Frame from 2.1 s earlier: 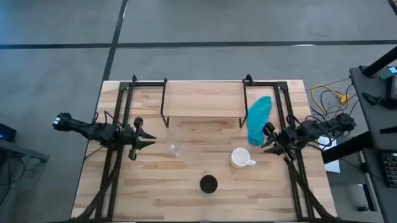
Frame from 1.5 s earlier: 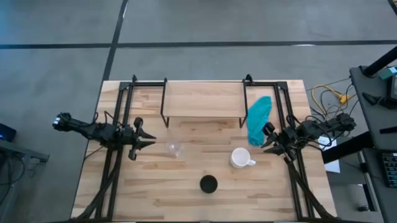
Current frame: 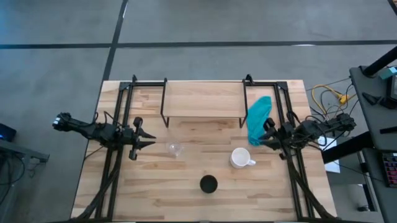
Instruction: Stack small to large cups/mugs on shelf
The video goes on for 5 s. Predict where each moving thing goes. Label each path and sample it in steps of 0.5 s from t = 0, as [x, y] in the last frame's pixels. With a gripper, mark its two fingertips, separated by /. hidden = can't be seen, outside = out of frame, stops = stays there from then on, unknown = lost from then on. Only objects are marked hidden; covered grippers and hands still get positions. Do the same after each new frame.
robot's left gripper: [156, 140]/[156, 143] [156, 136]/[156, 139] [157, 134]/[157, 138] [158, 130]/[158, 134] [165, 127]/[165, 131] [166, 119]/[166, 123] [166, 121]/[166, 125] [170, 121]/[171, 126] [180, 129]/[181, 132] [190, 131]/[191, 134] [178, 144]/[179, 147]
robot's right gripper: [259, 141]/[257, 138] [260, 137]/[258, 135] [263, 129]/[262, 127] [261, 130]/[259, 129] [245, 137]/[244, 134] [227, 144]/[226, 141] [218, 148]/[218, 145] [219, 147]/[219, 141] [221, 146]/[221, 140] [231, 139]/[232, 133] [230, 138]/[231, 133]

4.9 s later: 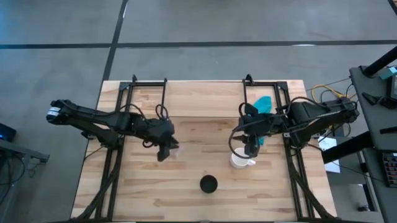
clear glass cup: [176, 149] [176, 149] [176, 149] [176, 149] [177, 149] [184, 134] [177, 102] [179, 96] stops
robot's left gripper: [179, 143]/[179, 146] [172, 147]/[172, 150] [174, 152]/[174, 155] [175, 149]/[175, 152] [177, 150]/[177, 150] [183, 137]/[183, 137] [174, 104]/[174, 104] [175, 96]/[175, 96] [177, 99]/[177, 99] stops
robot's right gripper: [231, 138]/[232, 132] [227, 141]/[227, 135] stops

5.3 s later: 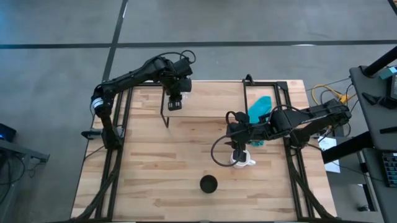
white mug: [241, 158] [241, 158] [241, 158] [241, 158] [241, 158] [241, 158] [241, 158] [242, 158] [241, 158] [233, 160] [222, 139]
robot's left gripper: [180, 99]/[180, 101] [179, 94]/[179, 97] [173, 99]/[173, 102] [172, 100]/[171, 103] [176, 101]/[176, 105] stops
robot's right gripper: [225, 143]/[226, 137] [225, 143]/[226, 137] [237, 152]/[237, 147] [244, 153]/[245, 148] [244, 151]/[246, 147] [248, 153]/[252, 150] [247, 155]/[250, 152] [245, 156]/[248, 153] [245, 155]/[247, 153] [238, 154]/[238, 154] [225, 130]/[225, 130]

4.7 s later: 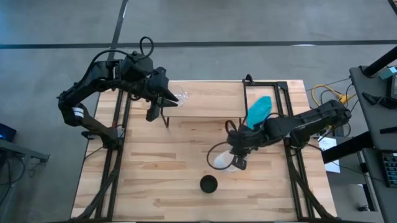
white mug: [228, 161] [218, 125] [215, 111] [210, 107] [207, 103] [205, 101] stops
robot's left gripper: [178, 101]/[178, 105] [180, 102]/[179, 105] [186, 102]/[185, 106] [192, 102]/[192, 105] [193, 97]/[192, 100] [188, 93]/[188, 97] stops
robot's right gripper: [230, 152]/[230, 152] [225, 115]/[225, 115] [225, 101]/[225, 101] [211, 95]/[211, 95] [213, 92]/[213, 92] [208, 90]/[208, 90] [207, 91]/[207, 91] [206, 92]/[207, 91] [206, 92]/[207, 91] [209, 90]/[210, 88] [216, 100]/[217, 99]

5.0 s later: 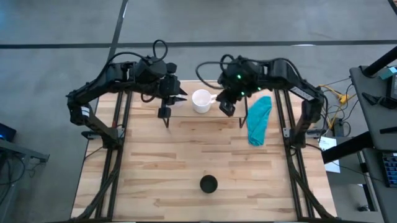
black cup: [208, 184] [208, 184] [208, 184] [208, 184] [208, 184] [208, 184] [208, 184] [208, 184] [211, 184] [212, 167] [216, 145]
robot's left gripper: [187, 95]/[186, 99] [182, 108]/[182, 111] [182, 118]/[181, 122] [179, 119]/[178, 123] stops
robot's right gripper: [216, 100]/[217, 99] [218, 131]/[218, 129] [219, 151]/[220, 147] [218, 172]/[219, 168] [211, 178]/[213, 174] [210, 178]/[211, 175] [209, 179]/[211, 175] [209, 179]/[210, 177] [211, 178]/[211, 177] [219, 157]/[219, 157] [223, 130]/[223, 130]

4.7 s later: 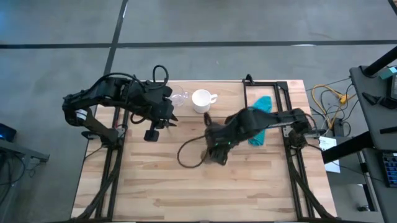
black cup: [212, 155] [218, 138] [225, 120] [232, 105] [237, 103] [237, 102] [235, 101] [233, 101] stops
robot's right gripper: [219, 145]/[219, 145] [227, 120]/[227, 120] [238, 99]/[238, 99] [241, 97]/[241, 97] [245, 95]/[245, 95] [246, 95]/[246, 95] [242, 94]/[242, 94] [240, 95]/[240, 95] stops

